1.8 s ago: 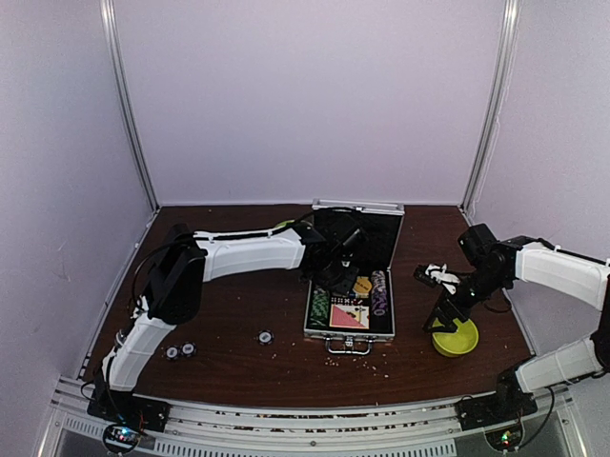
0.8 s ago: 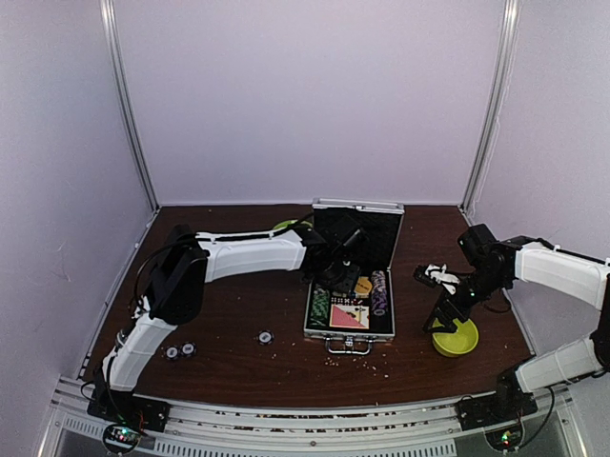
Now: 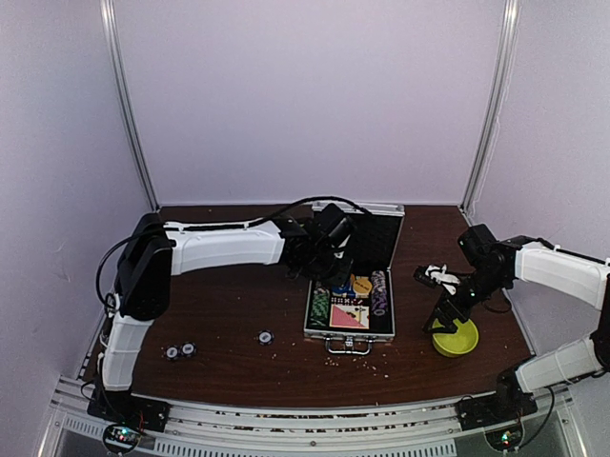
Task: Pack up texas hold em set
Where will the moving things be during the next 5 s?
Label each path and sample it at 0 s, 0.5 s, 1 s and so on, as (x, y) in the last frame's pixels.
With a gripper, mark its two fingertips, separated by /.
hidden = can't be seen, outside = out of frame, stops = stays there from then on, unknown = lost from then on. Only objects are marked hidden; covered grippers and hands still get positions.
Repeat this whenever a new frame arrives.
robot's left gripper: (342, 278)/(343, 278) (344, 293)/(344, 293) (342, 297)/(342, 297) (339, 288)/(339, 288) (335, 287)/(340, 290) (266, 335)/(280, 345) (245, 339)/(267, 353) (247, 334)/(269, 347) (254, 333)/(273, 343) stops

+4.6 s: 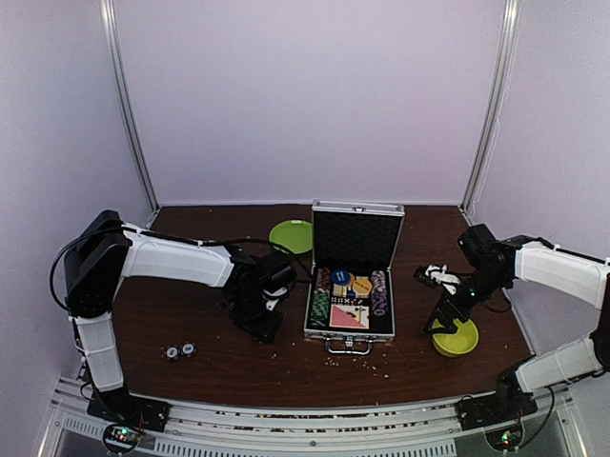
robot's left gripper: (256, 333)/(272, 342) (257, 335)/(269, 342) (305, 312)/(316, 319) (271, 328)/(290, 342) (258, 314)/(279, 325) (253, 319)/(274, 330) stops
robot's right gripper: (425, 330)/(438, 308) (425, 330)/(438, 308) (425, 330)/(438, 308) (426, 333)/(430, 306) (431, 395)/(414, 363) (422, 415)/(401, 389) (420, 419)/(404, 403) (419, 418)/(404, 402) (418, 414)/(408, 402) (407, 388)/(400, 374) (383, 329)/(381, 314)

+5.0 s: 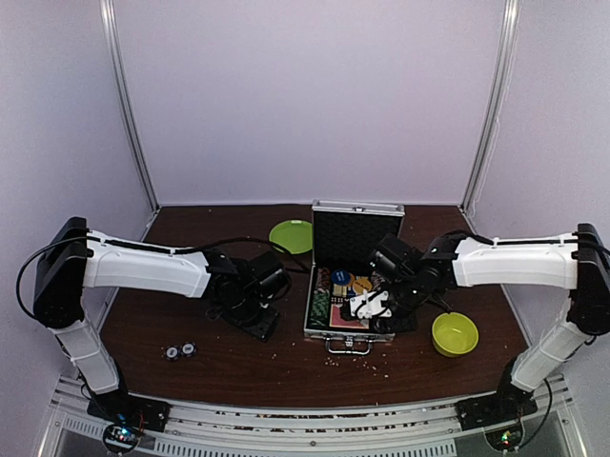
robot's left gripper: (251, 322)/(272, 333) (252, 324)/(272, 335) (254, 325)/(274, 335) (254, 325)/(274, 335) (254, 326)/(274, 336) (253, 327)/(273, 337) (229, 325)/(252, 335) (170, 336)/(198, 343) (181, 347)/(206, 352) (216, 348)/(237, 355) (192, 333)/(220, 340)
robot's right gripper: (383, 329)/(381, 314) (377, 316)/(378, 301) (378, 317)/(379, 301) (381, 316)/(382, 298) (381, 312)/(383, 294) (381, 311)/(384, 293) (385, 316)/(388, 293) (401, 320)/(406, 298) (401, 322)/(405, 301) (400, 325)/(404, 304) (400, 327)/(403, 306)

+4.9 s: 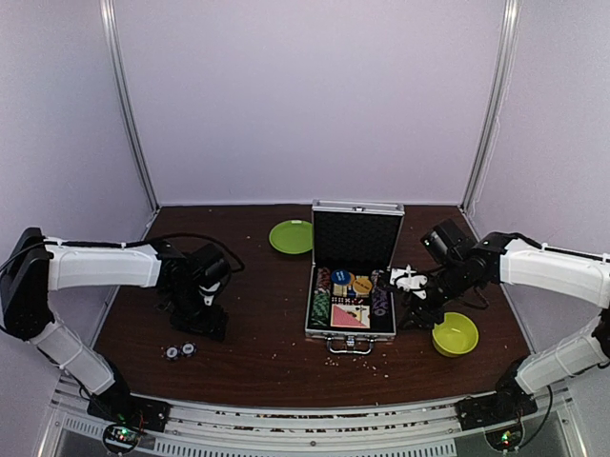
purple poker chip: (188, 349) (188, 349) (196, 353) (205, 357) (205, 357) (212, 356) hidden hidden hidden hidden hidden
robot's left gripper: (195, 333)/(223, 339) (180, 342)/(207, 349) (194, 349)/(213, 354) (195, 353)/(215, 359) (195, 354)/(214, 359) (201, 357)/(215, 362) (289, 309)/(303, 315) (369, 307)/(381, 315) (370, 310)/(382, 319) stops
robot's right gripper: (400, 327)/(403, 306) (400, 328)/(403, 307) (400, 331)/(403, 310) (400, 332)/(403, 311) (400, 334)/(404, 312) (400, 334)/(404, 312) (414, 309)/(422, 290) (422, 293)/(433, 276) (421, 294)/(432, 278) stops

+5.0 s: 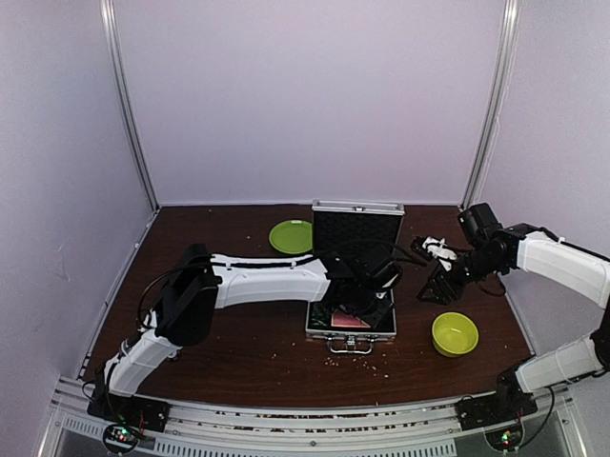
purple poker chip: (172, 353) (172, 353) (172, 353) (172, 353) (172, 353) (172, 353) (172, 353) (185, 355) (225, 359) (266, 362) (304, 366)
robot's left gripper: (370, 307)/(386, 319) (355, 300)/(373, 313) (262, 328)/(282, 341) (211, 328)/(236, 335) (189, 332)/(216, 337) (163, 349)/(191, 349) (162, 352)/(184, 351) (186, 354)/(200, 355) (299, 358)/(312, 366) (293, 352)/(311, 367) (208, 305)/(237, 315)
robot's right gripper: (419, 297)/(429, 281) (416, 302)/(426, 284) (388, 316)/(396, 293) (381, 312)/(391, 290) (381, 312)/(391, 291) (398, 305)/(406, 283) (401, 311)/(408, 289) (400, 312)/(408, 290) (400, 313)/(408, 291) (400, 311)/(407, 290) (353, 332)/(351, 304)

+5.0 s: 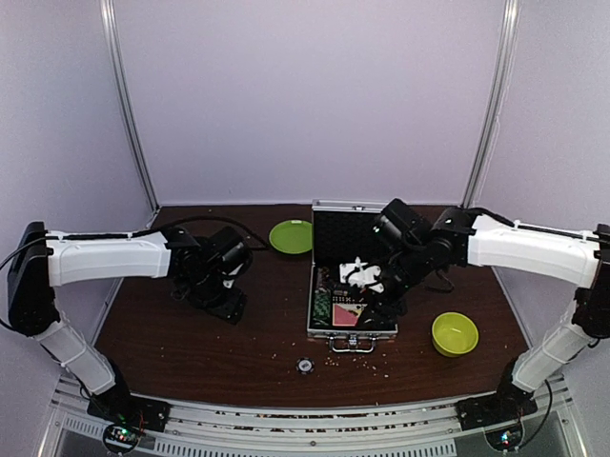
robot's left gripper: (214, 306)/(241, 317) (188, 279)/(220, 280) (190, 279)/(222, 281) (191, 280)/(222, 281) (192, 281)/(223, 283) (192, 283)/(223, 284) (192, 282)/(223, 285) stops
robot's right gripper: (358, 327)/(356, 299) (308, 367)/(301, 340) (311, 376)/(304, 352) (309, 373)/(303, 354) (307, 372)/(303, 359) (331, 355)/(328, 339) (380, 320)/(382, 306) (384, 317)/(387, 303) (382, 314)/(385, 300) (379, 313)/(383, 298) (384, 319)/(387, 303)

